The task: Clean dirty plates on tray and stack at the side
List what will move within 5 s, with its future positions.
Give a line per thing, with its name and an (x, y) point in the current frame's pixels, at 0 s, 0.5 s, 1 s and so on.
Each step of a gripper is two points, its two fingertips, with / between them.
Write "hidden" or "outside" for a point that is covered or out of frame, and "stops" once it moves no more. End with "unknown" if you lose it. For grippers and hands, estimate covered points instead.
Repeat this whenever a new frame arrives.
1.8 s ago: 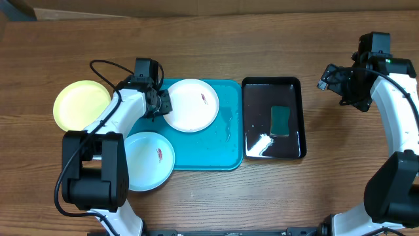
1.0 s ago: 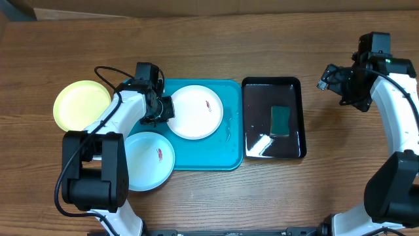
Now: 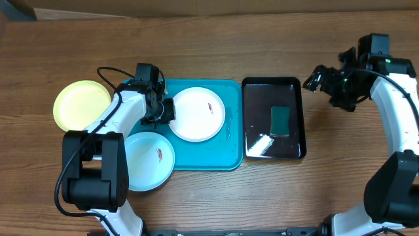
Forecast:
green sponge: (280, 121) (280, 121) (280, 121) (279, 122) (279, 123) (278, 115) (276, 115) (277, 111) (277, 113) (272, 102) hidden
robot's right gripper: (302, 89)/(326, 102) (274, 113)/(297, 115) (270, 119)/(293, 119) (271, 122)/(290, 122) (280, 123)/(281, 123) (282, 112)/(282, 112) (277, 112)/(277, 112) (278, 108)/(278, 108) (280, 109)/(280, 109) (277, 109)/(277, 109) (228, 92)/(228, 92)

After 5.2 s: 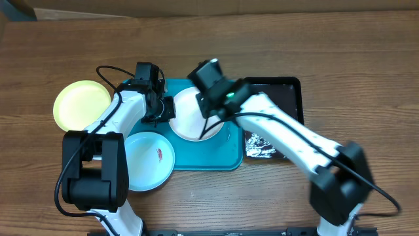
white plate: (197, 114) (197, 114) (197, 114) (196, 115) (196, 114) (196, 114) (196, 114) (196, 114) (196, 114) (195, 94) (220, 87)
green sponge: hidden hidden hidden hidden (225, 106) (269, 103) (277, 117) stops
robot's left gripper: (169, 116)/(169, 116) (169, 116)/(169, 116) (169, 116)/(169, 116) (168, 116)/(168, 116) (168, 116)/(169, 116) (167, 116)/(170, 116) (165, 117)/(172, 116) (165, 118)/(172, 117) (170, 118)/(170, 118) (165, 92)/(166, 92) (188, 76)/(188, 76)
robot's right gripper: (215, 99)/(215, 99) (217, 102)/(217, 102) (215, 107)/(215, 107) (200, 116)/(200, 116) (224, 90)/(224, 90) (276, 104)/(276, 104) (268, 111)/(291, 110) (312, 82)/(342, 93) (322, 81)/(351, 94) stops

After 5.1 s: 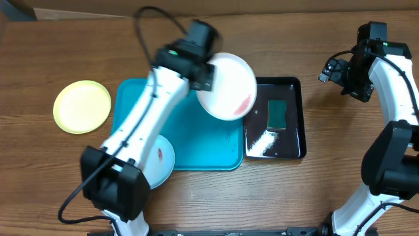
white plate: (227, 87) (253, 96) (271, 98) (267, 100) (195, 84) (120, 75) (92, 97) (82, 105) stops
robot's left gripper: (199, 79)/(199, 79) (235, 88)/(235, 88) (260, 93)/(261, 93) (250, 91)/(250, 91) (176, 75)/(176, 74) (73, 106)/(73, 106) (60, 134)/(61, 133) (69, 141)/(76, 121) (91, 155)/(99, 139) (113, 183)/(122, 168) (119, 188)/(125, 179)

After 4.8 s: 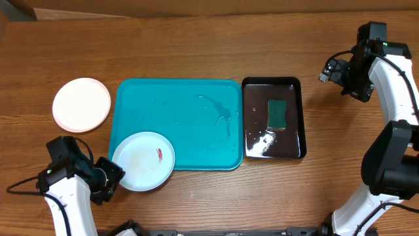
light blue plate: (143, 161) (143, 161) (146, 157) (148, 153) (160, 139) (179, 119) (188, 119) (191, 122) (192, 123) (193, 124) (196, 124)
robot's left gripper: (117, 187)/(123, 175) (121, 191)/(126, 183) (122, 190)/(124, 186) (124, 184)/(124, 184) (134, 158)/(134, 158) (151, 126)/(151, 126) (162, 130)/(162, 130) (158, 134)/(171, 129) (155, 109)/(168, 108) (169, 119)/(169, 119) (167, 129)/(172, 128)

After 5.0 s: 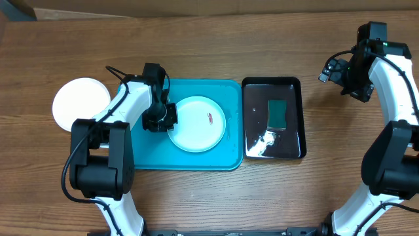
robot's right gripper: (322, 81)/(351, 94) (322, 81)/(351, 95) (323, 71)/(352, 84) (301, 86)/(322, 97) (272, 113)/(296, 114) (269, 121)/(287, 120) (270, 115)/(285, 115) (265, 108)/(284, 107) (270, 109)/(279, 109) (270, 111)/(283, 111) (274, 112)/(279, 112)

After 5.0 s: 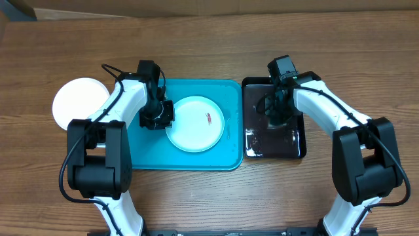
green sponge: (277, 115) (280, 113) (282, 111) (279, 115) (280, 118) (261, 99) (240, 96) (216, 112) (211, 117) (206, 118) (204, 116)
robot's right gripper: (274, 112)/(279, 112) (281, 109)/(281, 109) (284, 109)/(284, 109) (279, 112)/(279, 112) (280, 114)/(280, 114) (274, 111)/(274, 111) (229, 94)/(229, 94) (218, 104)/(218, 104) (215, 112)/(215, 112) (200, 124)/(200, 124) (230, 101)/(230, 101)

